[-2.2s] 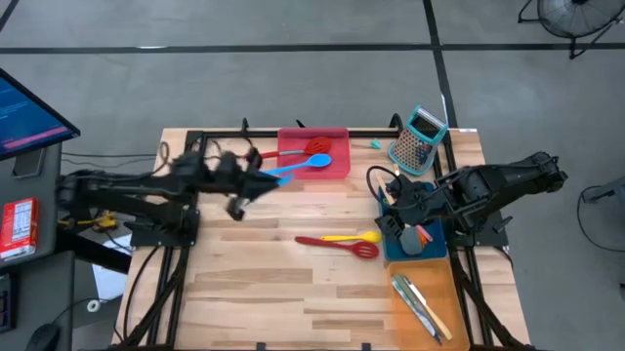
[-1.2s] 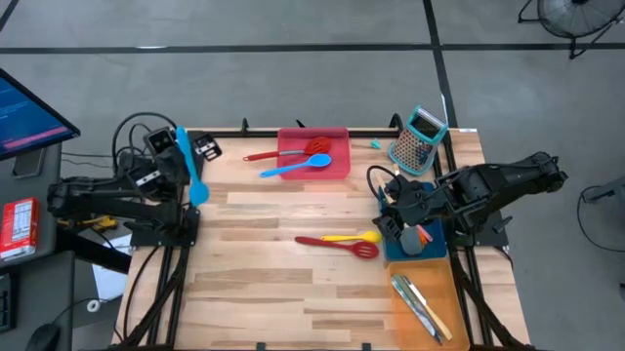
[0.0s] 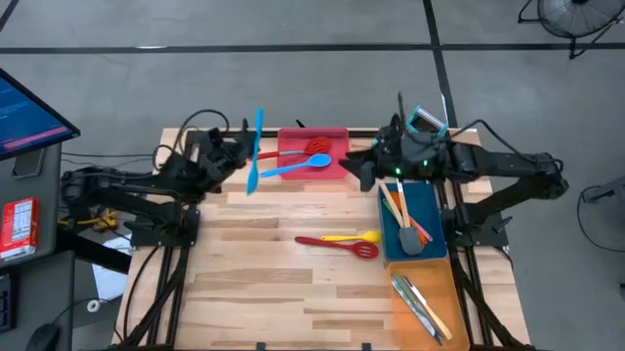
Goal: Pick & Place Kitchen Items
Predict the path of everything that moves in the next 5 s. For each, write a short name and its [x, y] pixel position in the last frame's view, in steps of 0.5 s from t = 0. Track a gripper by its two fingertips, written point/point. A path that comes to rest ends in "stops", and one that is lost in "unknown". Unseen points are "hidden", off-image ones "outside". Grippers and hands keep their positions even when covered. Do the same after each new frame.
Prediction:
blue silicone spatula: [256, 154] [260, 164] [262, 166] [267, 168] [276, 170] [279, 170] [278, 169] [301, 180] [353, 210] [399, 225] [407, 228]
robot's left gripper: [258, 130]/[256, 131] [268, 144]/[266, 145] [264, 144]/[262, 145] [280, 151]/[278, 151] [284, 150]/[282, 150] [291, 151]/[289, 151] [291, 151]/[289, 151] [293, 155]/[288, 157] [299, 161]/[291, 165] [298, 150]/[290, 154] [295, 145]/[291, 147]
robot's right gripper: [340, 162]/[347, 156] [303, 147]/[305, 136] [290, 139]/[288, 128] [289, 144]/[287, 133] [289, 146]/[287, 135] [289, 145]/[288, 137] [290, 149]/[290, 149] [303, 144]/[303, 143] [347, 187]/[347, 187] [392, 196]/[393, 196] [402, 196]/[402, 196]

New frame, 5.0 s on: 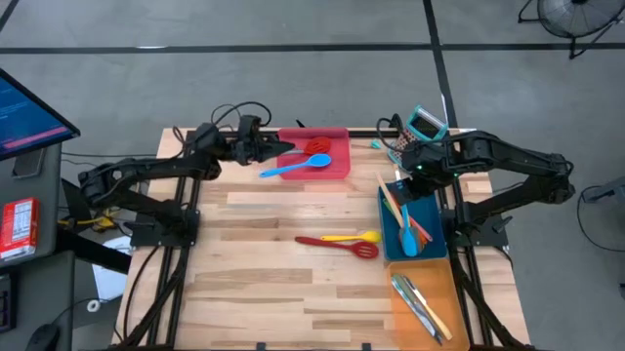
blue silicone spatula: [407, 228] [407, 228] [407, 224] [403, 214] [413, 215] [418, 221] stops
robot's left gripper: [295, 145]/[291, 147] [292, 151]/[291, 151] [257, 129]/[256, 129] [235, 131]/[235, 131] [235, 134]/[235, 134] [235, 132]/[235, 132] [237, 138]/[237, 139] [263, 177]/[259, 187] [291, 228]/[285, 242] [310, 237]/[305, 252] [314, 238]/[311, 252]
robot's right gripper: [402, 196]/[402, 196] [402, 199]/[403, 199] [401, 192]/[401, 192] [391, 193]/[392, 193] [405, 184]/[406, 184] [411, 198]/[412, 198] [405, 201]/[410, 198] [389, 207]/[399, 201] [384, 207]/[389, 200] [384, 215]/[388, 206] [384, 215]/[388, 206]

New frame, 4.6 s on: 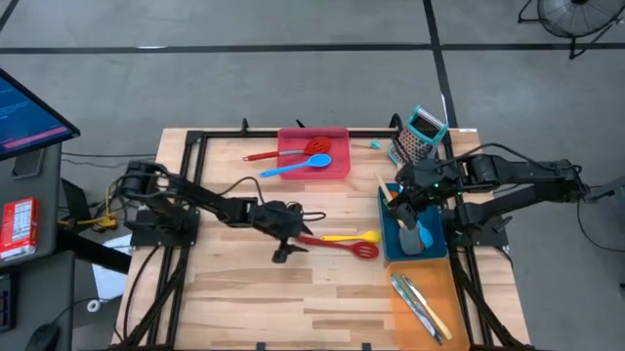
dark red slotted spoon: [342, 246] [342, 246] [343, 241] [334, 240] [316, 199] [293, 155] [284, 153] [292, 162] [303, 164] stops
robot's left gripper: [312, 236]/[308, 251] [313, 238]/[311, 252] [312, 239]/[313, 245] [308, 243]/[308, 247] [297, 218]/[298, 222] [273, 183]/[273, 186] [261, 183]/[258, 186] [280, 200]/[278, 203] [284, 192]/[282, 195] [281, 189]/[278, 192] [286, 192]/[284, 194]
robot's right gripper: [384, 215]/[388, 206] [384, 215]/[388, 206] [384, 214]/[388, 206] [382, 212]/[387, 203] [375, 208]/[378, 200] [356, 197]/[358, 187] [310, 174]/[311, 162] [302, 170]/[301, 161] [301, 177]/[301, 167] [307, 188]/[302, 171] [305, 180]/[301, 162]

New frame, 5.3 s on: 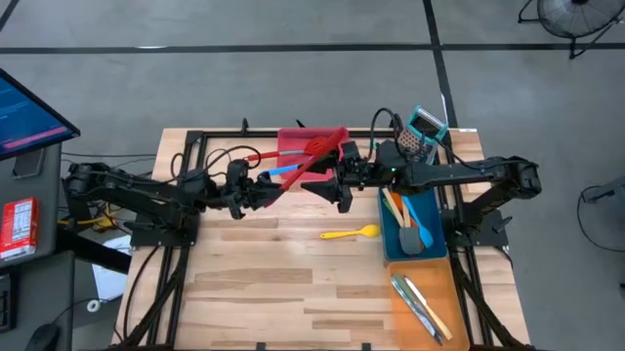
robot's left gripper: [286, 189]/[284, 191] [289, 190]/[286, 192] [289, 190]/[287, 192] [289, 187]/[287, 189] [289, 186]/[287, 188] [290, 186]/[285, 190] [291, 186]/[287, 190] [300, 192]/[297, 195] [297, 191]/[296, 192] [298, 191]/[297, 192] [293, 179]/[292, 180]
robot's right gripper: [300, 183]/[298, 167] [299, 174]/[299, 163] [299, 167]/[299, 163] [299, 166]/[299, 164] [299, 167]/[299, 166] [298, 171]/[298, 170] [298, 173]/[298, 172] [299, 173]/[299, 171] [298, 177]/[299, 175] [298, 176]/[299, 172] [305, 183]/[305, 172]

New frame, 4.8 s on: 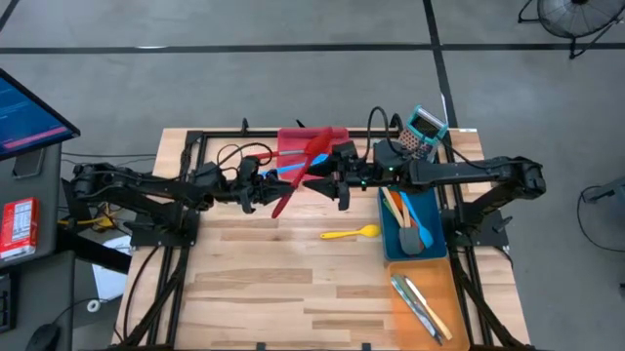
dark red slotted spoon: [305, 169] [299, 158] [294, 147] [290, 139] [293, 140] [299, 145] [297, 150] [298, 157] [299, 163] stops
robot's left gripper: [296, 187]/[295, 188] [287, 169]/[286, 170] [282, 161]/[282, 162] [274, 149]/[275, 151] [279, 149]/[280, 151] [284, 151]/[285, 153] [285, 156]/[286, 159] [289, 155]/[290, 159] [295, 147]/[300, 156] [284, 152]/[288, 163] [318, 192]/[321, 207]
robot's right gripper: [301, 180]/[302, 170] [315, 192]/[316, 181] [356, 206]/[353, 198] [380, 225]/[380, 224] [385, 210]/[385, 210] [385, 211]/[384, 211] [383, 213]/[383, 213] [383, 213]/[383, 213] [381, 207]/[381, 207] [375, 181]/[375, 181] [368, 187]/[368, 187]

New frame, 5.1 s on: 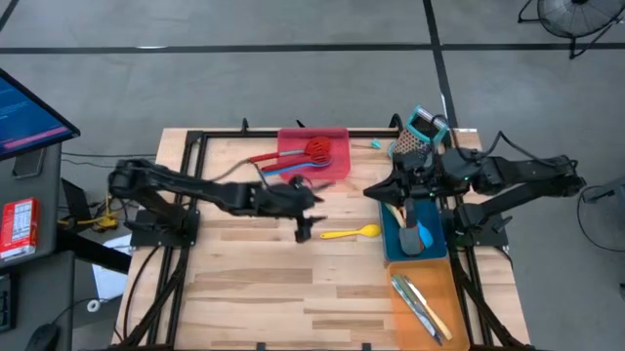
yellow spoon: [353, 232] [353, 232] [353, 232] [353, 232] [353, 231] [351, 228] [345, 223] [339, 218] [309, 193] [278, 167] [248, 160]
robot's left gripper: [323, 200]/[326, 215] [334, 229]/[335, 243] [341, 230]/[343, 243] [341, 225]/[343, 238] [339, 228]/[342, 240] [336, 236]/[336, 237] [334, 233]/[335, 235] [325, 223]/[325, 224] [303, 191]/[303, 192] [264, 180]/[263, 181] [224, 174]/[221, 175]
robot's right gripper: [364, 191]/[364, 191] [364, 193]/[364, 193] [365, 196]/[365, 196] [366, 201]/[366, 200] [366, 201]/[366, 200] [366, 201]/[366, 200] [366, 200]/[366, 200] [379, 190]/[379, 190] [385, 180]/[385, 180] stops

